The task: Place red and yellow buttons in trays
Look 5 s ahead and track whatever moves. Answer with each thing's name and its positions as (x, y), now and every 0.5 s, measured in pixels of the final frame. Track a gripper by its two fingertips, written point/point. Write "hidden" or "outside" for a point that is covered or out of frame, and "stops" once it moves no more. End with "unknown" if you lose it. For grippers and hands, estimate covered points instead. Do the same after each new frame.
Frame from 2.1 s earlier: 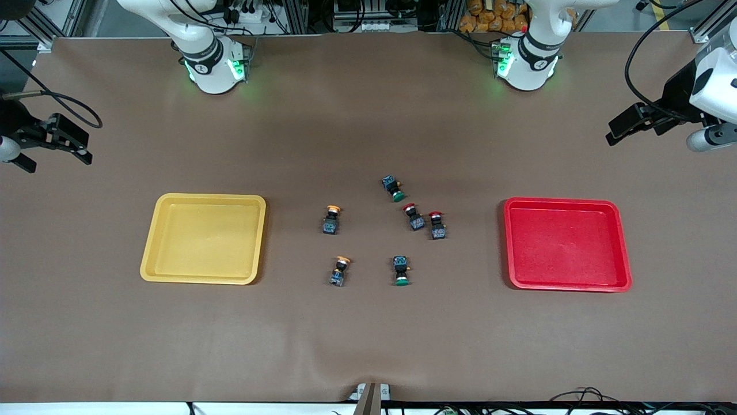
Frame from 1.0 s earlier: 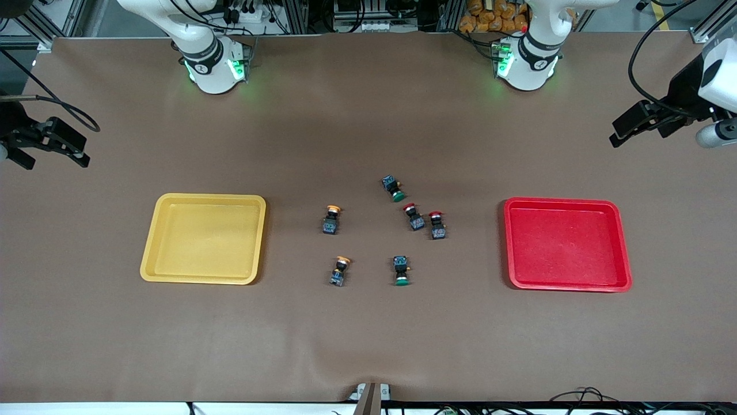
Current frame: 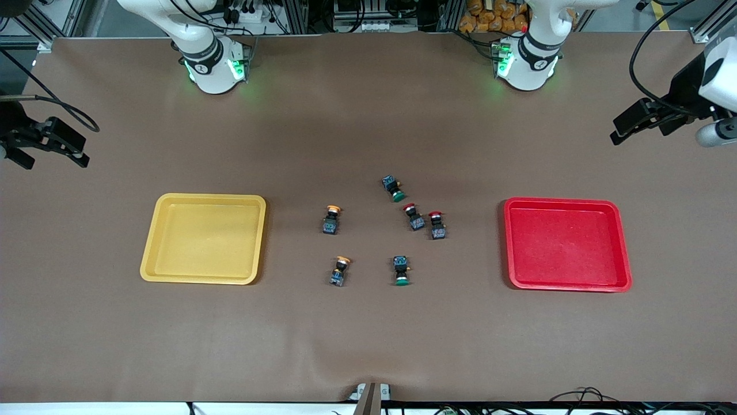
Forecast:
yellow push button: (332, 219) (332, 219) (332, 219) (332, 219) hidden hidden hidden hidden (297, 213) (216, 190) (139, 211)
red push button: (438, 225) (438, 225) (438, 225) (438, 225) (438, 225) (438, 225) hidden hidden (452, 225) (538, 225) (584, 238)
robot's left gripper: (614, 141)/(659, 133) (572, 151)/(616, 146) (514, 192)/(554, 189) (477, 214)/(513, 210) (454, 229)/(487, 225) (435, 236)/(465, 232) (420, 236)/(448, 231) (427, 234)/(447, 230) (442, 234)/(455, 231) (535, 234)/(549, 233) (578, 249)/(592, 249)
robot's right gripper: (35, 165)/(85, 164) (60, 173)/(109, 169) (174, 214)/(214, 204) (287, 225)/(321, 221) (307, 232)/(337, 230) (324, 222)/(353, 221) (321, 225)/(347, 225) (327, 227)/(340, 227) (289, 220)/(304, 220) (207, 196)/(225, 194) (123, 222)/(139, 220)

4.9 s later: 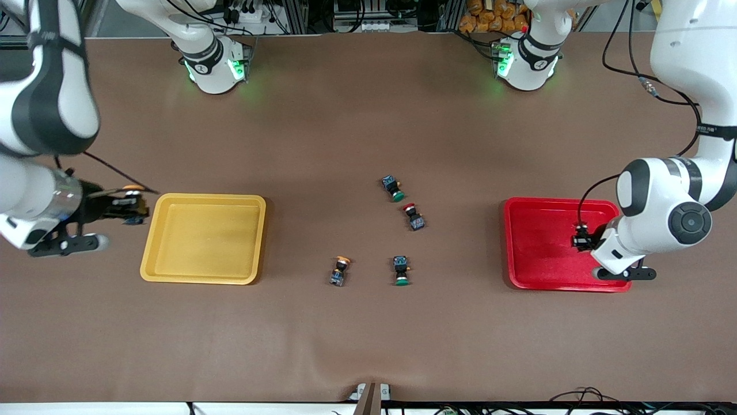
yellow push button: (135, 206) (155, 229) (176, 233) (183, 232) stops
red push button: (415, 217) (415, 217) (415, 217) (415, 217) (415, 217) (415, 217) hidden hidden hidden (546, 239) (558, 244)
robot's left gripper: (575, 246)/(589, 246) (580, 255)/(593, 255) (573, 252)/(604, 254) (505, 230)/(538, 225) (427, 220)/(458, 210) (407, 226)/(435, 215) (403, 228)/(426, 218) (416, 234)/(427, 229) (484, 242)/(499, 238) (547, 250)/(562, 249) (551, 255)/(565, 255)
robot's right gripper: (131, 215)/(147, 212) (149, 235)/(162, 234) (171, 240)/(184, 238) (178, 238)/(191, 237) (172, 237)/(193, 235) (166, 238)/(195, 236) (170, 252)/(202, 250) (244, 271)/(276, 272) (295, 273)/(324, 278) (321, 274)/(349, 280) (326, 277)/(343, 281)

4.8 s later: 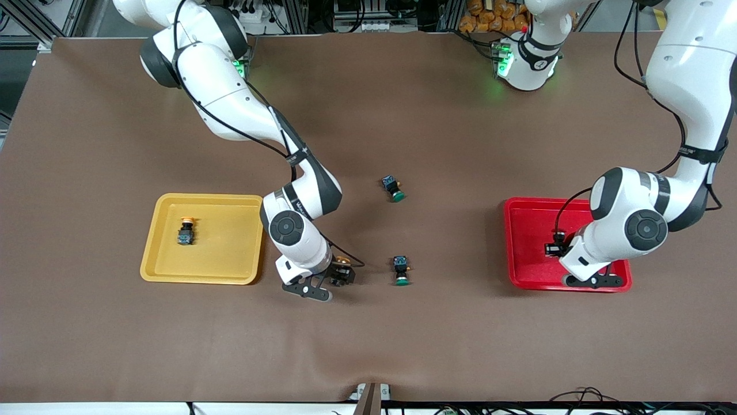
yellow push button: (340, 271) (335, 267) (328, 261) (254, 223) (173, 211) (171, 222) (193, 231) (206, 234) (220, 236) stops
robot's left gripper: (550, 254)/(564, 254) (549, 255)/(566, 255) (552, 258)/(585, 258) (578, 234)/(618, 234) (593, 203)/(641, 205) (585, 196)/(633, 199) (588, 196)/(636, 200) (596, 198)/(645, 203) (598, 189)/(649, 193) (604, 184)/(655, 188) (602, 173)/(650, 177)
robot's right gripper: (322, 275)/(347, 281) (330, 279)/(340, 281) (321, 269)/(332, 272) (258, 233)/(271, 235) (164, 220)/(177, 220) (162, 236)/(173, 235) (198, 243)/(209, 241) (213, 244)/(224, 243) (205, 244)/(230, 241) (194, 242)/(226, 237) (140, 230)/(178, 223)

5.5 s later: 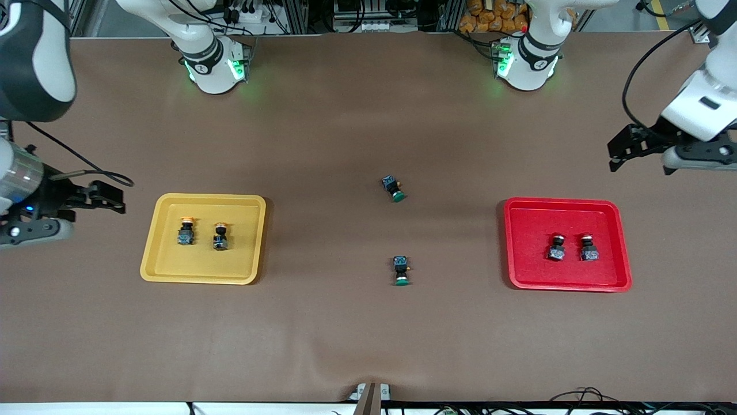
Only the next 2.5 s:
robot's left gripper: (614, 169)/(663, 172) (634, 159)/(687, 161) (640, 145)/(694, 142) (644, 144)/(698, 141) (648, 142)/(702, 138) (647, 137)/(700, 134)
robot's right gripper: (76, 217)/(122, 209) (41, 188)/(89, 180) (52, 177)/(98, 169) (39, 170)/(84, 163) stops

